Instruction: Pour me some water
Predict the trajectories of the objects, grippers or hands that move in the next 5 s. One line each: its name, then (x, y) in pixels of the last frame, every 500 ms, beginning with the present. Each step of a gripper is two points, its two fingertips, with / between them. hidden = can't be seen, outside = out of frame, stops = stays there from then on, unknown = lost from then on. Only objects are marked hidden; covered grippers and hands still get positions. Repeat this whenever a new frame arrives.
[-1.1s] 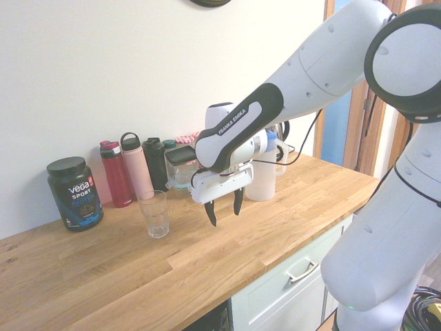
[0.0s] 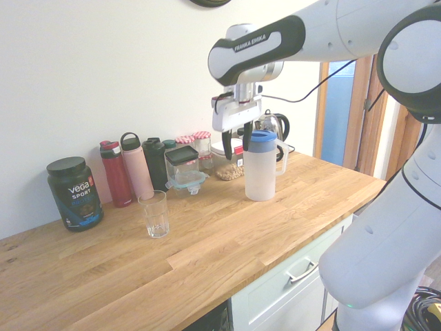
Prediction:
translucent pitcher with blue lid: (263, 165) (263, 165) (263, 165) (262, 165) (261, 165) (260, 166) (258, 167) (254, 162) (232, 157) (205, 165) (194, 169)
robot gripper: (229, 159)/(246, 151) (246, 157)/(260, 148) (262, 155)/(274, 145) (269, 157)/(280, 146) (270, 156)/(276, 150) (273, 155)/(275, 152) (275, 158)/(278, 155) (270, 152)/(273, 150) (249, 147)/(252, 144) (222, 152)/(226, 148) (208, 152)/(212, 148)

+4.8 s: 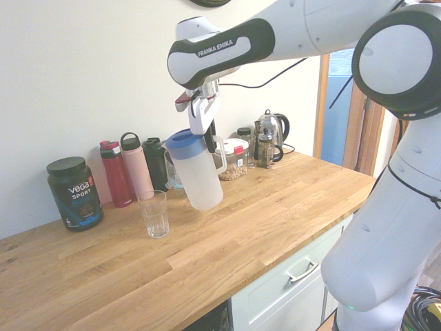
translucent pitcher with blue lid: (196, 168) (191, 171) (195, 177) (196, 181) (197, 183) (195, 183) (194, 183) (207, 174) (225, 162) (242, 161) (246, 162)
robot gripper: (212, 153)/(216, 149) (203, 152)/(206, 148) (203, 157)/(205, 152) (201, 161)/(204, 156) (200, 164)/(203, 160) (200, 164)/(202, 160) (199, 164)/(201, 161) (216, 158)/(219, 155) (240, 149)/(243, 147) (257, 153)/(261, 151) (262, 157)/(265, 155)

